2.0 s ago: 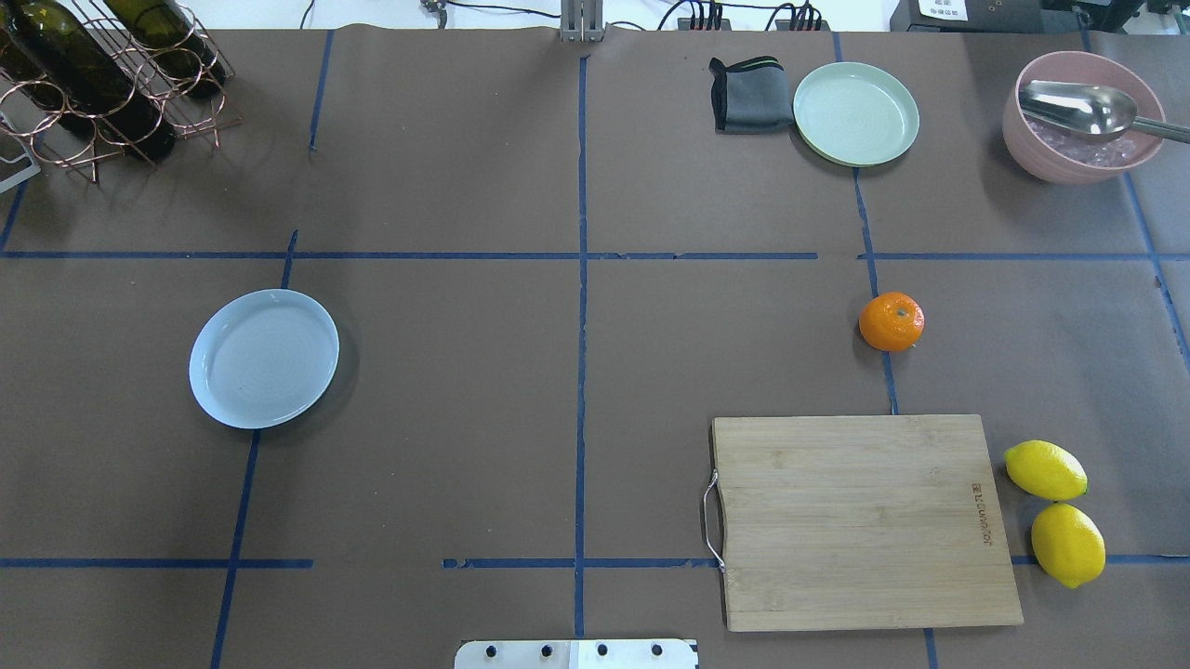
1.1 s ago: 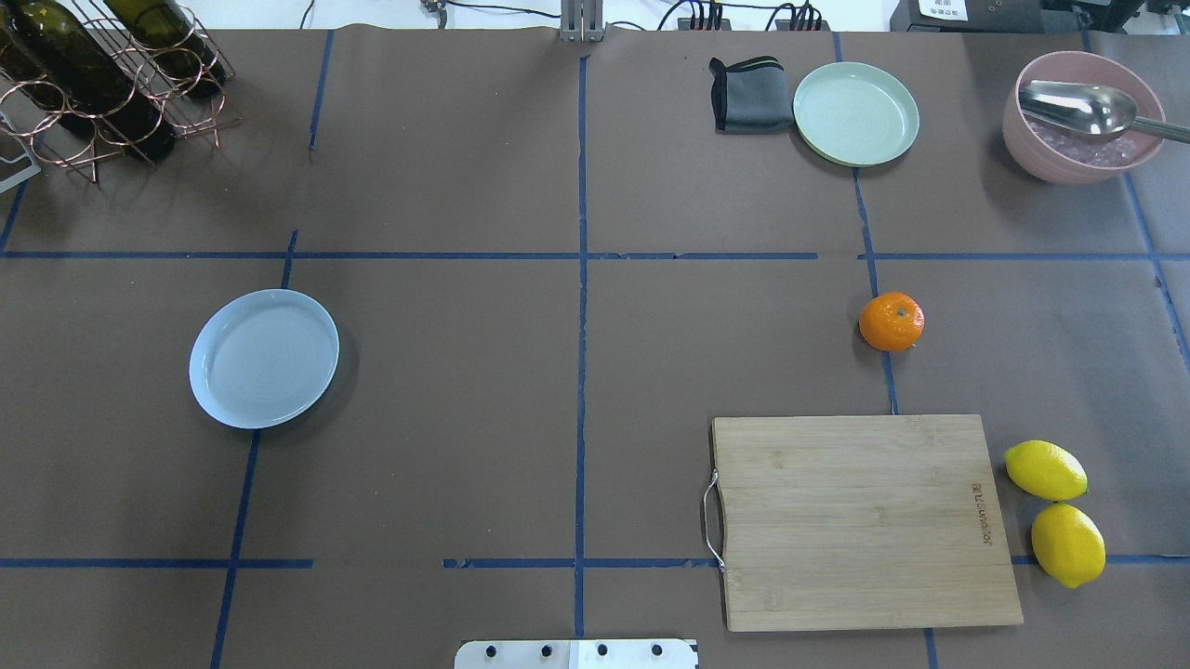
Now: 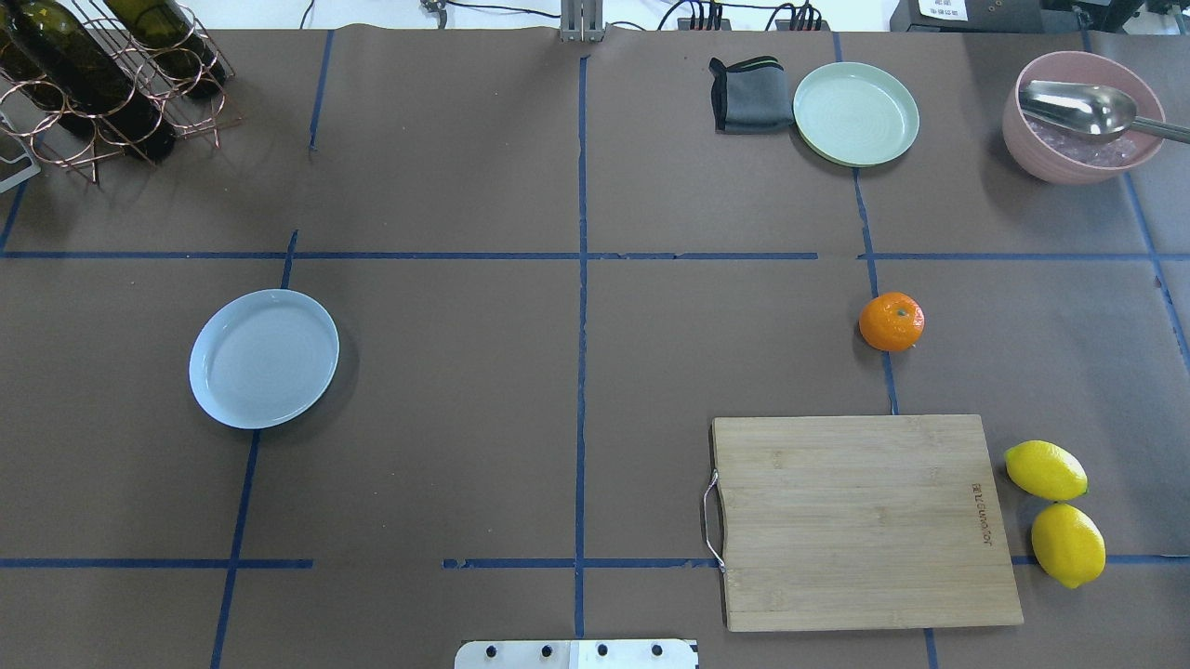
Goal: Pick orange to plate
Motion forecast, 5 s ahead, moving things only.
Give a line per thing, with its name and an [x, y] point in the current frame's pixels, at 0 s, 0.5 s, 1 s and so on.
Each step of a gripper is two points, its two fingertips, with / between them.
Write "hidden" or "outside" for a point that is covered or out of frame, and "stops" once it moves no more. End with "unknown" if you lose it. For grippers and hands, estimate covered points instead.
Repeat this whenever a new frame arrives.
light blue plate: [264, 357] [264, 357] [264, 357] [264, 357] [264, 357] [293, 339] [342, 307] [460, 270] [567, 321] [582, 331] [582, 331]
robot's left gripper: outside [50, 212]/[105, 239] [157, 288]/[199, 289] [188, 325]/[221, 324] [203, 338]/[222, 338] [222, 332]/[224, 332] [299, 290]/[301, 290] [452, 282]/[453, 282] [513, 326]/[514, 325] [498, 327]/[529, 323] [356, 251]/[421, 263]

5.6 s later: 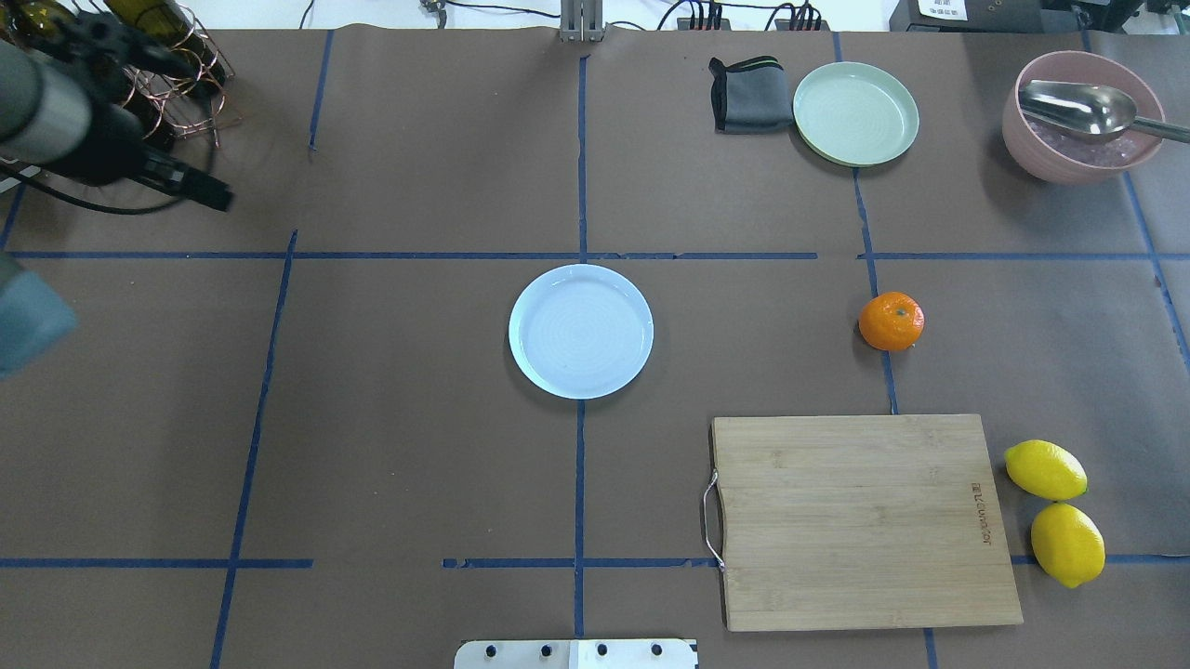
orange: [891, 322] [891, 322] [891, 322] [891, 322] [891, 322] [890, 322] [869, 315] [763, 297] [621, 291] [596, 303] [591, 311]
robot's left gripper: outside/[60, 189] outside outside outside outside outside stops
robot's right gripper: outside [1070, 221]/[1139, 200] [967, 285]/[1031, 258] [891, 305]/[954, 285] [875, 321]/[936, 301] [865, 337]/[924, 316] [850, 328]/[897, 311] [729, 300]/[780, 291] [589, 295]/[643, 291] [564, 313]/[617, 311] [562, 326]/[614, 323]

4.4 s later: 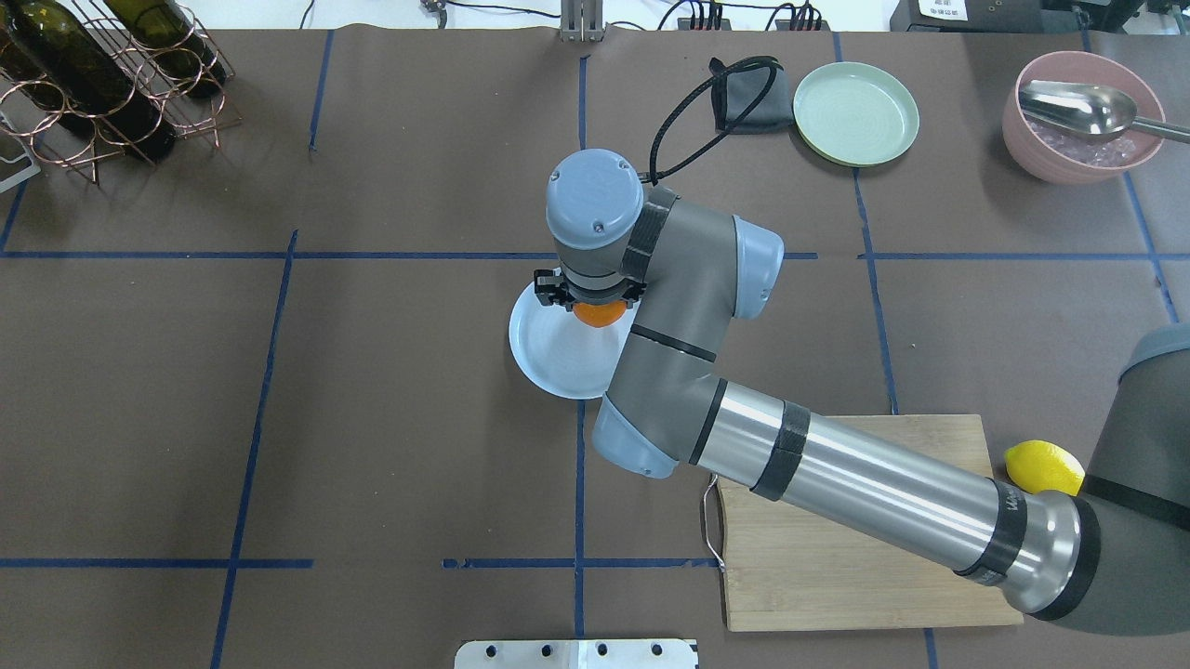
orange: [597, 301] [592, 309] [587, 316] stops
robot's right gripper: [567, 309]/[620, 306] [563, 324]/[615, 321] [554, 319]/[620, 317] [621, 240]/[691, 234] [888, 169]/[953, 143] [1176, 175]/outside outside outside outside stops

